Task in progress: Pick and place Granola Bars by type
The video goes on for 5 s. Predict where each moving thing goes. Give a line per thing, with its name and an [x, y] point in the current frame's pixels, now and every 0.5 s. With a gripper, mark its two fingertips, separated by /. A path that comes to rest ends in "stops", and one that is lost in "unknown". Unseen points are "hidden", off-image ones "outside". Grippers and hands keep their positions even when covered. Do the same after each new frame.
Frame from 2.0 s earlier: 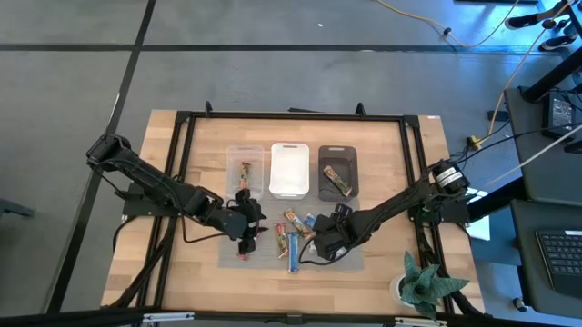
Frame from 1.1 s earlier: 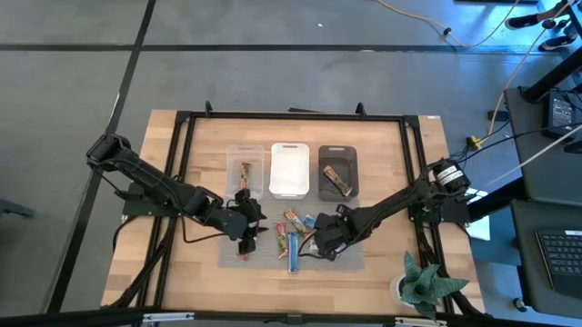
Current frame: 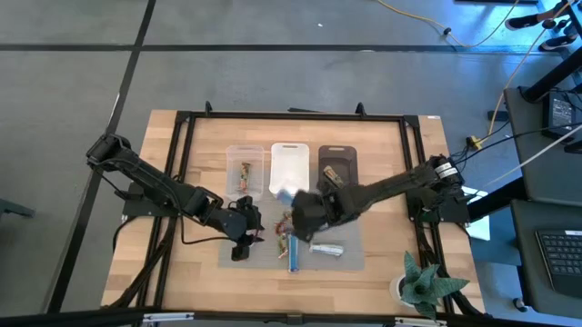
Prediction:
blue granola bar: [294, 204] [291, 181] [290, 167] hidden hidden hidden [288, 182] stops
robot's right gripper: [300, 211]/[303, 205] [291, 172]/[295, 168] [291, 179]/[296, 175] [291, 182]/[296, 178] [291, 183]/[296, 179] [288, 184]/[296, 173] [310, 239]/[312, 224] [323, 265]/[326, 249] [322, 262]/[327, 246] [336, 260]/[339, 246] [327, 256]/[329, 242]

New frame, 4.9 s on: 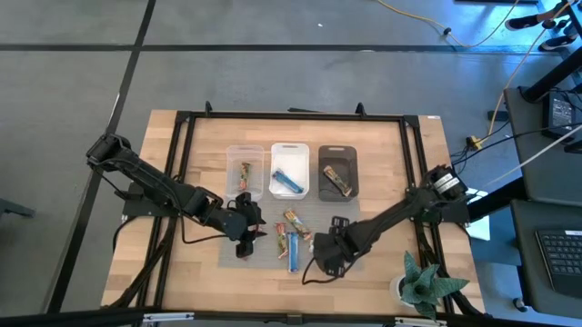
silver granola bar: [326, 249] [326, 249] [326, 249] [327, 244] [328, 231] [335, 171] hidden hidden hidden hidden hidden
robot's right gripper: [328, 256]/[330, 242] [327, 256]/[328, 242] [327, 254]/[328, 242] [328, 254]/[329, 248] [329, 240]/[331, 234] [336, 177]/[342, 173] [336, 176]/[342, 173] [337, 180]/[342, 177] [333, 181]/[339, 178] stops

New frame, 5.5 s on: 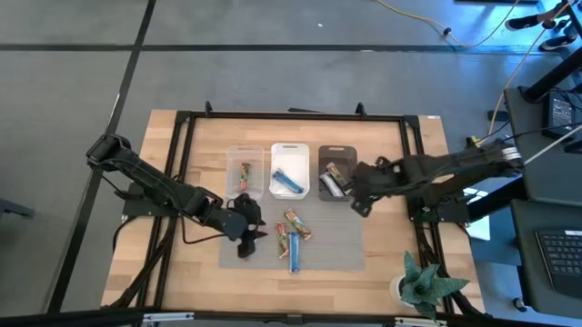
tan and blue granola bar with red ends: [247, 247] [247, 247] [247, 247] [247, 247] [247, 247] [247, 247] [247, 247] [248, 247] [249, 243] [253, 214] [251, 169]
robot's left gripper: [266, 225]/[267, 234] [265, 215]/[270, 225] [251, 224]/[260, 232] [249, 232]/[258, 238] [251, 235]/[261, 240] [250, 235]/[259, 240] [250, 234]/[260, 240] [250, 235]/[259, 240] [251, 237]/[257, 240] [255, 208]/[260, 211] [249, 167]/[255, 168]
robot's right gripper: [354, 195]/[361, 182] [372, 198]/[376, 186] stops

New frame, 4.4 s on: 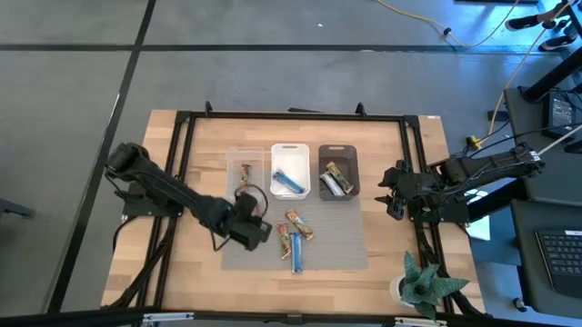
tan and blue granola bar with red ends: [253, 223] [251, 178] [250, 175] [250, 176] [256, 178] hidden [256, 178] stops
robot's left gripper: [255, 219]/[261, 222] [250, 169]/[256, 171] [244, 170]/[250, 171] [245, 169]/[251, 171] [245, 169]/[251, 170] [259, 176]/[265, 181] [263, 209]/[266, 217] [268, 240]/[265, 248] [257, 231]/[254, 239] stops
robot's right gripper: [375, 199]/[378, 186] [374, 199]/[377, 186] [373, 199]/[377, 186] [373, 199]/[377, 186] [373, 199]/[377, 186] [365, 197]/[368, 185] [334, 198]/[339, 185] [308, 215]/[316, 202] [298, 227]/[306, 215] [295, 231]/[302, 217] [296, 228]/[306, 214]

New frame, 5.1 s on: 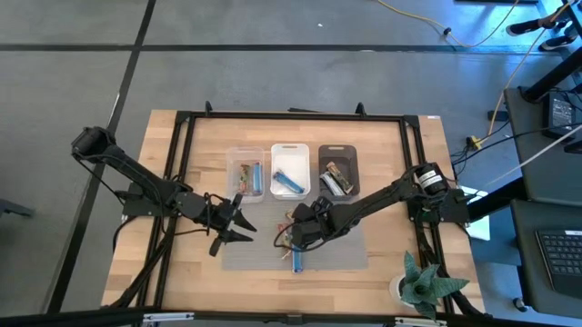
robot's right gripper: [296, 228]/[307, 213] [296, 228]/[306, 215] [297, 228]/[304, 217] [299, 227]/[304, 218] [297, 229]/[300, 223] [312, 210]/[315, 203] [338, 182]/[342, 176] [343, 187]/[347, 182] [340, 186]/[344, 181] [335, 188]/[339, 183] [332, 179]/[340, 171]

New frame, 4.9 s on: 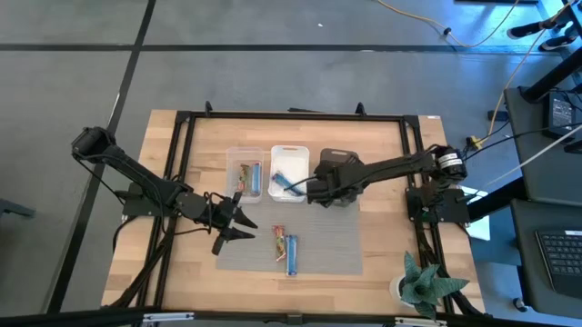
robot's left gripper: [258, 228]/[255, 236] [258, 229]/[255, 236] [260, 217]/[259, 224] [279, 215]/[281, 222] [289, 226]/[295, 230] [273, 231]/[279, 234] [272, 231]/[280, 235] [277, 231]/[287, 235] [274, 237]/[284, 240] stops
robot's right gripper: [332, 181]/[339, 174] [339, 170]/[350, 159] [338, 199]/[343, 186] [359, 191]/[363, 177] [361, 197]/[365, 184] stops

